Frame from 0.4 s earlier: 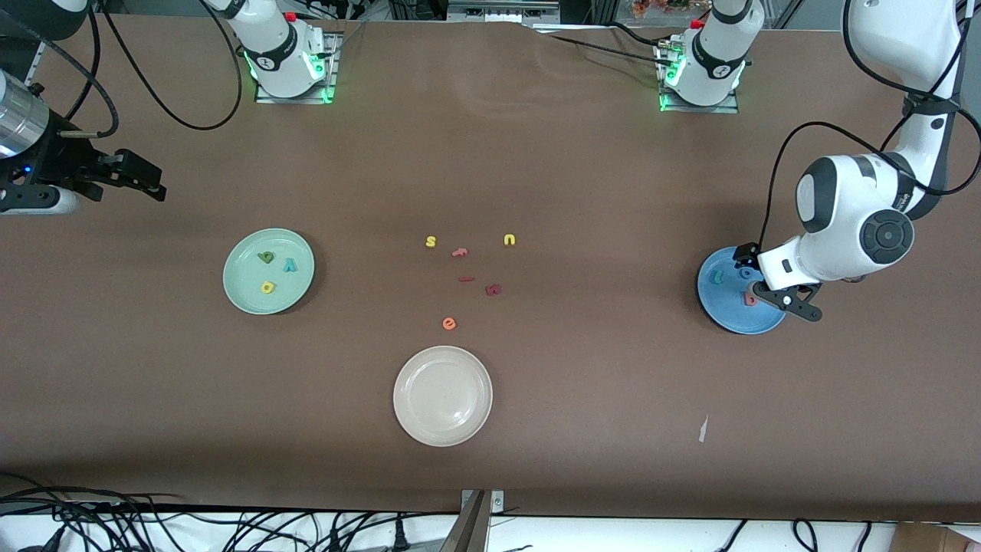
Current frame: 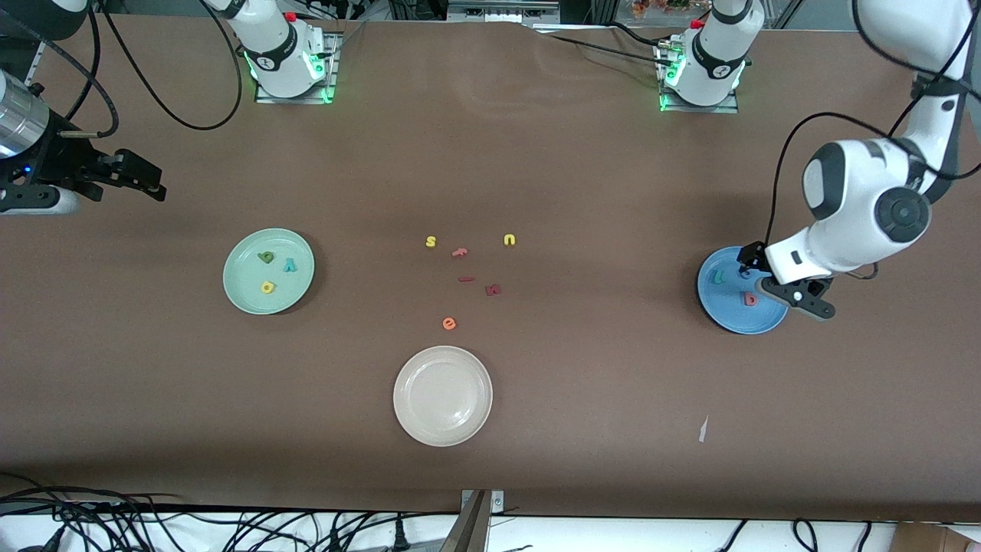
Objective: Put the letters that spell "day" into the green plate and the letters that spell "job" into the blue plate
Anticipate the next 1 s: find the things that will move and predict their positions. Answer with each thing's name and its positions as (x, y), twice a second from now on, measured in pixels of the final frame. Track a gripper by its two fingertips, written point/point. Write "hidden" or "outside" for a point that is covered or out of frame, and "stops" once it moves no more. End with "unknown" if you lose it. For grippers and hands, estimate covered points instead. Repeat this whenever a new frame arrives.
robot's left gripper: (745, 267)/(787, 286) (770, 224)/(822, 244) (800, 174)/(861, 190)

